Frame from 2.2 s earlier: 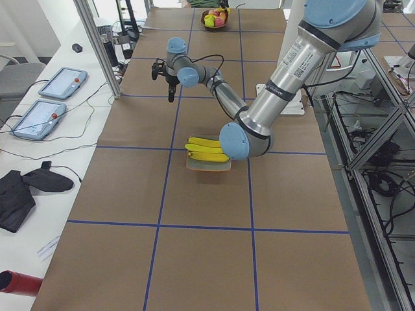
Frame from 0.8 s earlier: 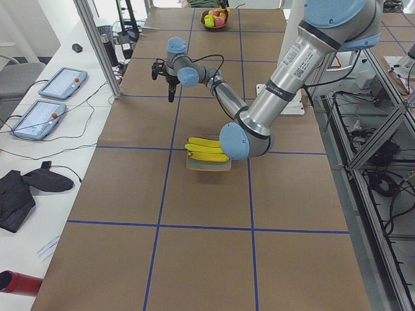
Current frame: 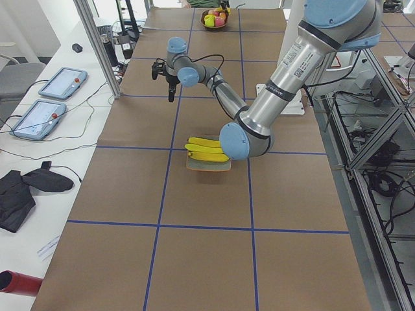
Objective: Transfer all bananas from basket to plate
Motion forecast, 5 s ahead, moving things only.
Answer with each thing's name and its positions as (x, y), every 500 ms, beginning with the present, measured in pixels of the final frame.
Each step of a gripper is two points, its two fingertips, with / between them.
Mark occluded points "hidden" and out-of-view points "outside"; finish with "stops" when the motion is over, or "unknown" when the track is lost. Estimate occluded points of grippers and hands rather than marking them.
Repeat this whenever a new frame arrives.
yellow banana: (222, 11) (220, 9) (217, 7) (214, 5) (211, 3) stops
robot's left gripper: (171, 102)/(173, 89) (171, 101)/(173, 89) (171, 102)/(173, 89) (171, 103)/(173, 90) (171, 104)/(173, 91) (172, 105)/(173, 92) (172, 106)/(174, 93) (172, 109)/(174, 96) stops
robot's right gripper: (227, 13)/(229, 8) (227, 12)/(228, 9) (225, 10)/(226, 7) outside outside outside outside outside outside stops

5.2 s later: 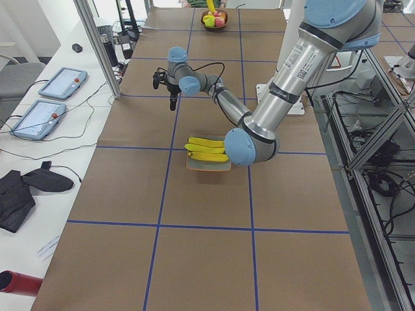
yellow banana: (211, 4) (211, 4) (211, 3) (211, 3) (209, 2) (207, 1) (202, 1) (196, 1) (190, 1) (184, 2) (180, 5)

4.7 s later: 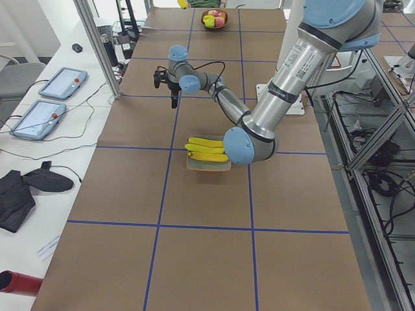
yellow banana: (182, 2) (179, 6) (176, 10) (177, 15) (179, 20) (182, 24) (184, 25) (187, 26) hidden hidden hidden
robot's left gripper: (174, 108)/(174, 95) (176, 102)/(175, 88) (181, 92)/(178, 77) (187, 77)/(183, 62) (191, 62)/(188, 46) (195, 53)/(193, 36) (200, 46)/(199, 29) (198, 49)/(198, 32) (193, 50)/(194, 32) (196, 50)/(196, 33) (198, 50)/(199, 33)
robot's right gripper: outside outside outside/(174, 0) (173, 3)/(174, 6) (175, 9)/(176, 12) (178, 16)/(179, 19) (181, 19)/(182, 22) (184, 21)/(185, 24) (187, 24)/(188, 26) (190, 26)/(191, 28) (194, 28)/(195, 30)

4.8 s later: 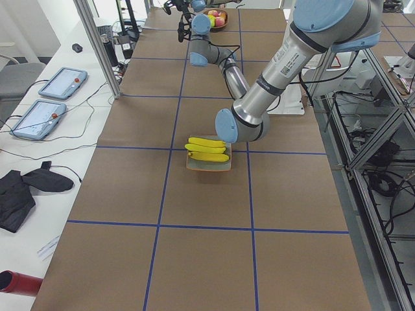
yellow banana: hidden hidden (196, 34) (196, 34) (196, 34) (197, 35) (197, 36) (195, 44) (190, 62) (184, 81) (185, 102)
robot's left gripper: (197, 50)/(198, 33) (202, 51)/(204, 34) (206, 52)/(207, 35) (206, 51)/(207, 35) (207, 49)/(208, 37) (209, 44)/(208, 36) (209, 44)/(208, 37) (205, 49)/(204, 42) (189, 63)/(187, 56) (189, 81)/(187, 74) (199, 108)/(196, 102)
robot's right gripper: (193, 27)/(194, 29) (195, 29)/(196, 31) (195, 29)/(196, 31) (195, 29)/(196, 31) (195, 29)/(196, 31) (195, 28)/(196, 32) (194, 24)/(196, 30) (189, 18)/(191, 25) (178, 17)/(177, 18) (174, 17)/(174, 15) (176, 18)/(176, 14)

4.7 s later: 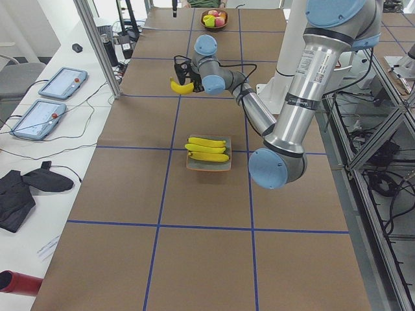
yellow banana: (182, 87) (186, 111) (190, 134) (193, 152) (196, 154) (199, 156) (201, 158) stops
robot's left gripper: (194, 91)/(191, 84) (202, 120)/(198, 113) (208, 138)/(202, 133) (206, 149)/(200, 145) (208, 152)/(201, 148) (213, 152)/(206, 147) (214, 151)/(207, 147) (215, 152)/(207, 147) (218, 152)/(203, 142) (210, 148)/(197, 136) (192, 157)/(187, 141)
robot's right gripper: (175, 18)/(175, 14) (177, 18)/(178, 14) (179, 18)/(180, 14) (180, 18)/(181, 14) (180, 19)/(181, 15) (180, 19)/(181, 15) (180, 19)/(181, 15) (180, 19)/(181, 15) (180, 19)/(182, 15) (182, 17)/(183, 12) (190, 13)/(190, 7)

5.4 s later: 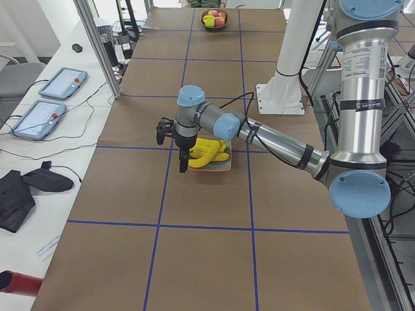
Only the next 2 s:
robot's left gripper: (182, 172)/(183, 155) (174, 204)/(179, 184) (178, 221)/(183, 199) (182, 225)/(186, 203) (182, 227)/(186, 204)
robot's right gripper: (200, 8)/(200, 1) (207, 4)/outside stops

